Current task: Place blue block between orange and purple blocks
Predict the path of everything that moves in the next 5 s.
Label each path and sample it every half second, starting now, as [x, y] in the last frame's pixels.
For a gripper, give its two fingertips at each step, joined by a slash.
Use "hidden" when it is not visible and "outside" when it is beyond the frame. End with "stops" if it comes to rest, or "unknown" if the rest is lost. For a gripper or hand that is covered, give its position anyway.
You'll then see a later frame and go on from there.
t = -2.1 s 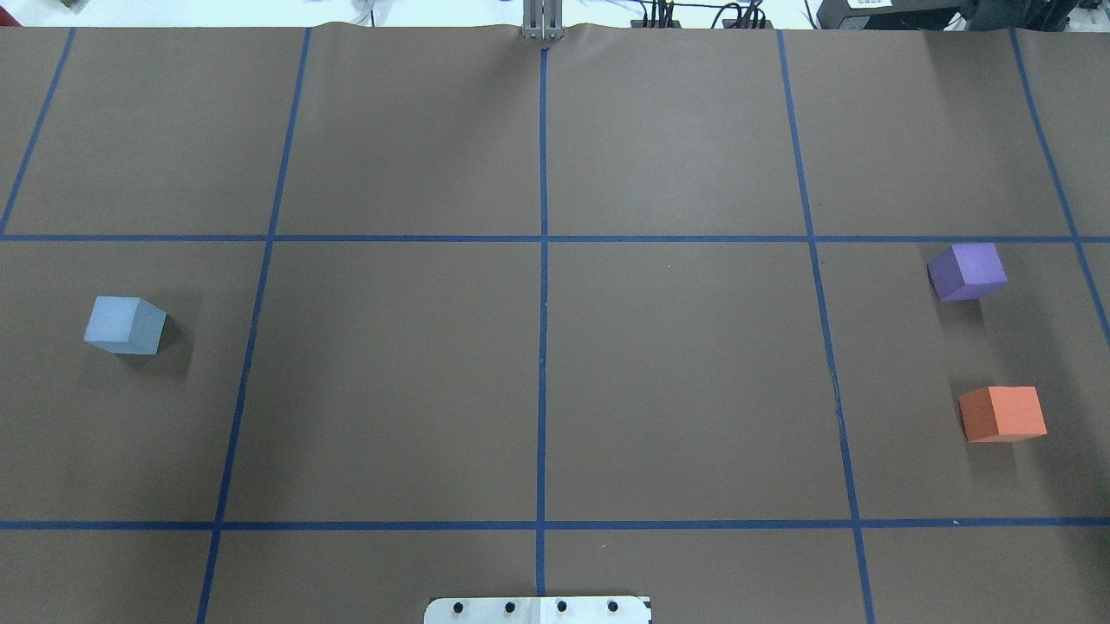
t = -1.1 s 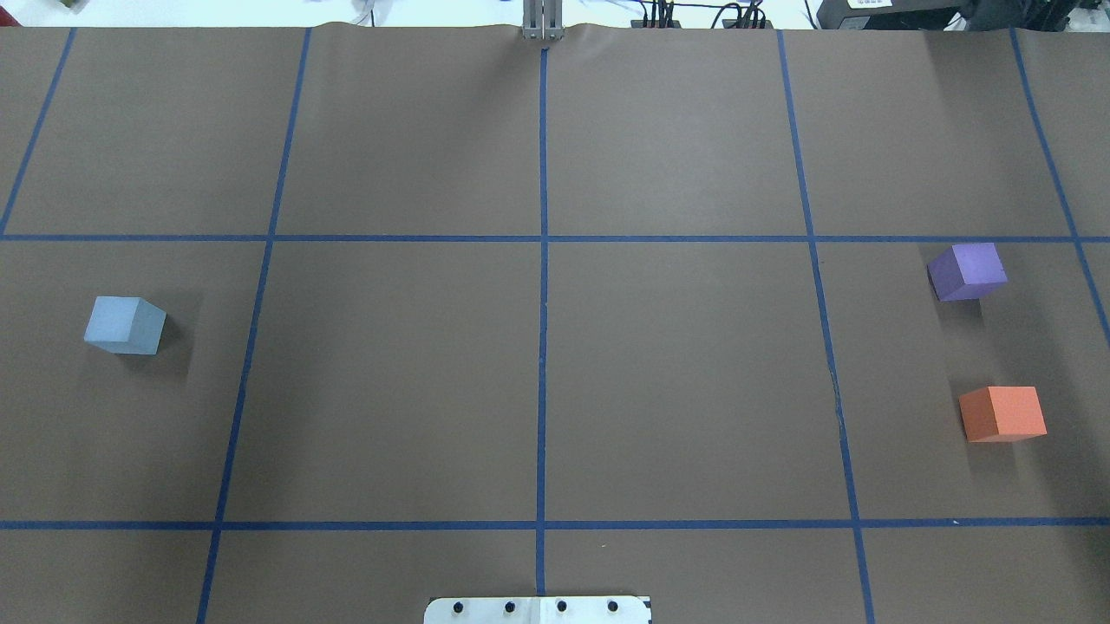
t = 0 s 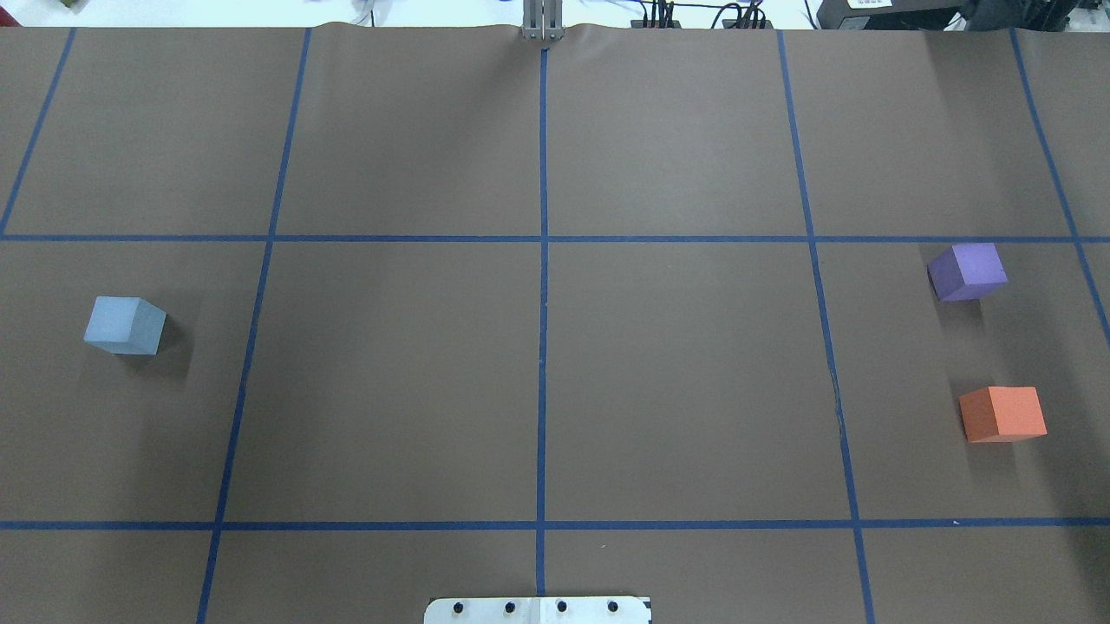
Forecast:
light blue block: [125, 326] [125, 326] [125, 326] [125, 326] [125, 326] [125, 326] [128, 325] [153, 321] [268, 310] [406, 315] [573, 342]
robot's left gripper: outside [14, 270]/[87, 271] [48, 283]/[118, 284] [70, 308]/[138, 311] [85, 326]/[152, 332] [86, 328]/[152, 334] [87, 329]/[153, 335] [115, 323]/[156, 327] [173, 282]/[214, 285] [422, 330]/[462, 331] [577, 348]/[613, 350]

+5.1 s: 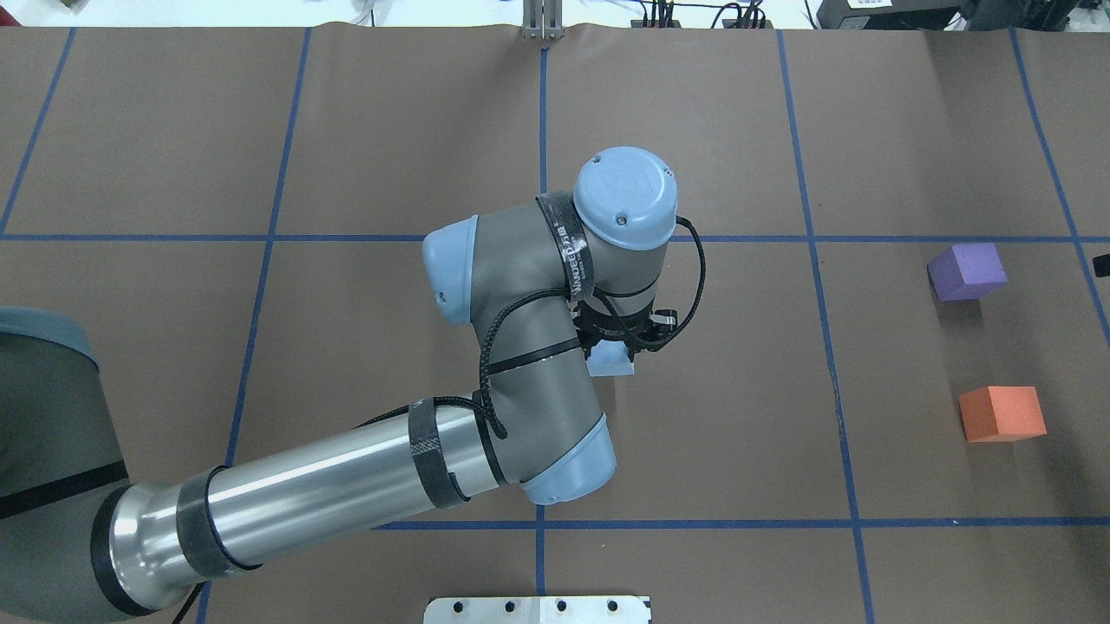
light blue block: [610, 348] [626, 346] [626, 345] [629, 345] [631, 345] [631, 345] [631, 345] [631, 345] [631, 345] [674, 323] [738, 294]
robot's left gripper: [589, 355]/[626, 357] [607, 354]/[642, 357] [601, 350]/[645, 353] [584, 317]/[653, 318] [430, 278]/[499, 273] [340, 266]/[410, 255] stops
robot's right gripper: [1093, 267]/outside [969, 233]/[1022, 247] [846, 235]/[904, 254] [741, 258]/[800, 280] [642, 298]/[705, 325] [597, 322]/[658, 348] [600, 325]/[661, 350] [605, 328]/[665, 352] [602, 336]/[662, 357] [620, 329]/[656, 343] [721, 285]/[756, 299]

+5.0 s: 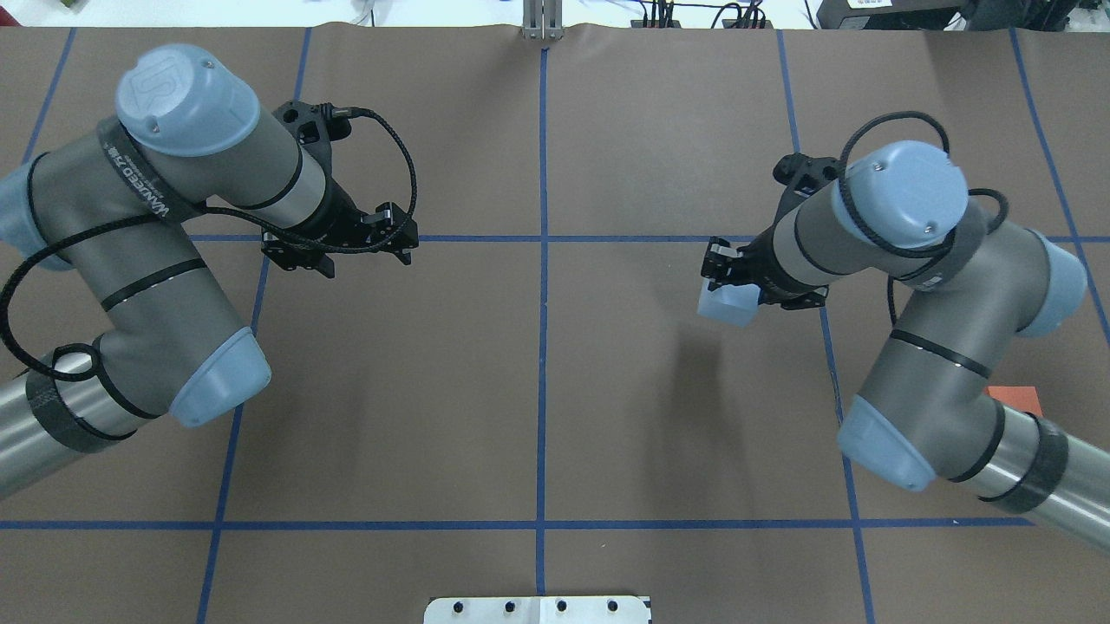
light blue block: [730, 295] [876, 290] [960, 315] [977, 328] [993, 339] [994, 342] [990, 342] stops
robot's left gripper: [335, 270]/[405, 259] [336, 270]/[405, 259] [338, 270]/[408, 258] [339, 270]/[409, 259] [340, 270]/[410, 258] [340, 269]/[410, 258] [341, 269]/[410, 258] [341, 270]/[411, 258] [342, 269]/[412, 257] [337, 266]/[408, 255] [237, 257]/[310, 254]
robot's right gripper: [714, 287]/[748, 300] [857, 280]/[895, 288] [941, 309]/[980, 316] [964, 325]/[1002, 333] [975, 335]/[1014, 341] [977, 339]/[1016, 345] [976, 339]/[1014, 345] [971, 337]/[1018, 345] [960, 329]/[1030, 339] [994, 293]/[1066, 305] [1095, 248]/outside

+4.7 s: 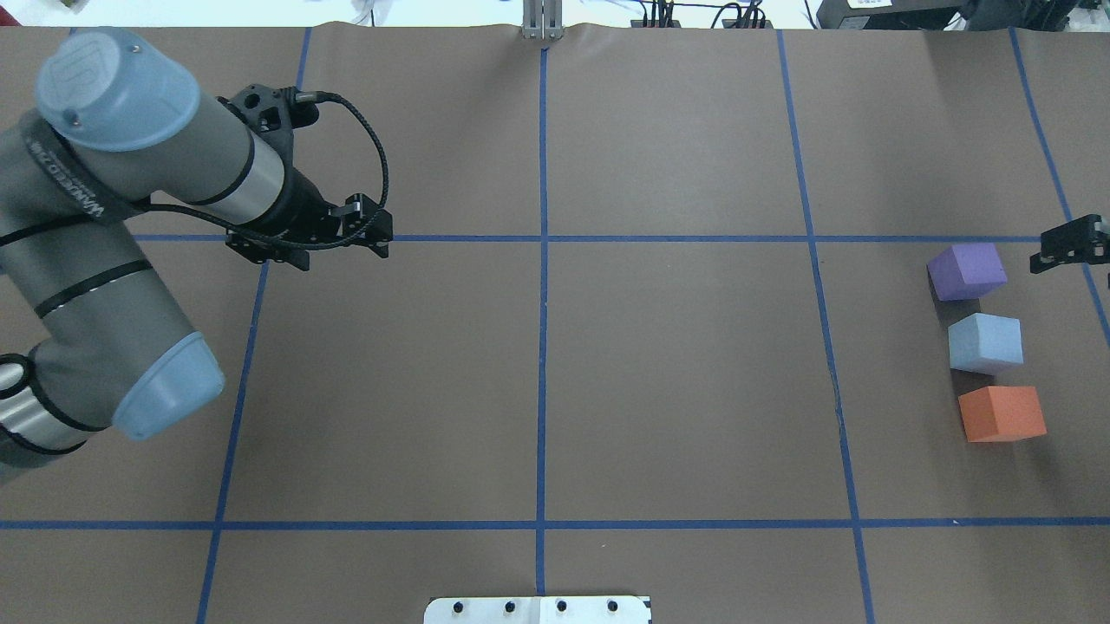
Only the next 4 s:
robot's left gripper: [313, 263]/[385, 253] [167, 245]/[241, 249] outside outside outside outside outside outside outside
robot's right gripper: [1031, 270]/[1103, 284] outside outside outside outside outside outside outside outside

